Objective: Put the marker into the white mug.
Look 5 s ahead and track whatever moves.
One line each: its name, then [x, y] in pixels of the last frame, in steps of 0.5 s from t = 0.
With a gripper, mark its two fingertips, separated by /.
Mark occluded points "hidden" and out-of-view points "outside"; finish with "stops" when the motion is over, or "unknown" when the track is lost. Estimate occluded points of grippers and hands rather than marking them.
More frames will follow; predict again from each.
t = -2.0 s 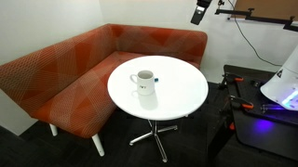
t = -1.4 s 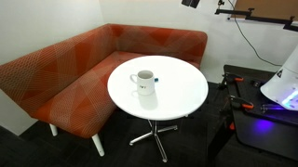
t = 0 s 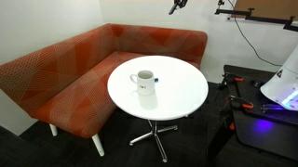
gripper: [169, 14]/outside [166, 28]/[148, 14] [164, 26]/[147, 12] [163, 31]/[147, 18] [164, 43]/[149, 34] [164, 52]/[150, 43] [163, 61]/[150, 52] [162, 68]/[150, 61] [159, 72]/[147, 64] [159, 77]/[148, 70] [160, 81]/[149, 75]

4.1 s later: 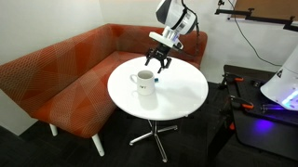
teal marker: [149, 81] [149, 81] [149, 81] [149, 81] [149, 81] [149, 81] hidden hidden hidden [143, 69] [139, 59]
gripper: [159, 73]/[147, 66] [159, 79]/[148, 72] [160, 82]/[148, 75] [157, 82]/[146, 75] [156, 83]/[145, 76] [153, 84]/[145, 79] [150, 82]/[147, 80] [149, 81]/[147, 80] [149, 78]/[147, 77] [146, 69]/[144, 67] [141, 61]/[139, 59]

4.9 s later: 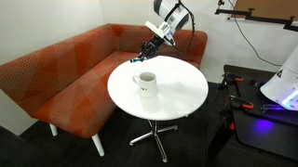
teal marker: [139, 59] [141, 58] [143, 56] [145, 55] [148, 57] [150, 59] [150, 60] [148, 62] [148, 68] [146, 81] [146, 81]
gripper: [142, 61]/[140, 60] [140, 57]/[138, 55] [143, 55]/[140, 53] [147, 58]/[144, 56] [150, 61]/[147, 60] [152, 63]/[148, 61] [152, 64]/[148, 62] [150, 66]/[146, 65] [149, 67]/[145, 66] [153, 67]/[141, 63] [155, 60]/[137, 53]

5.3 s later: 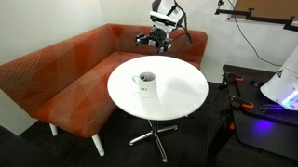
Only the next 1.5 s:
gripper: [157, 53]/[138, 46] [157, 52]/[139, 43] [158, 49]/[141, 38] [159, 49]/[143, 38]

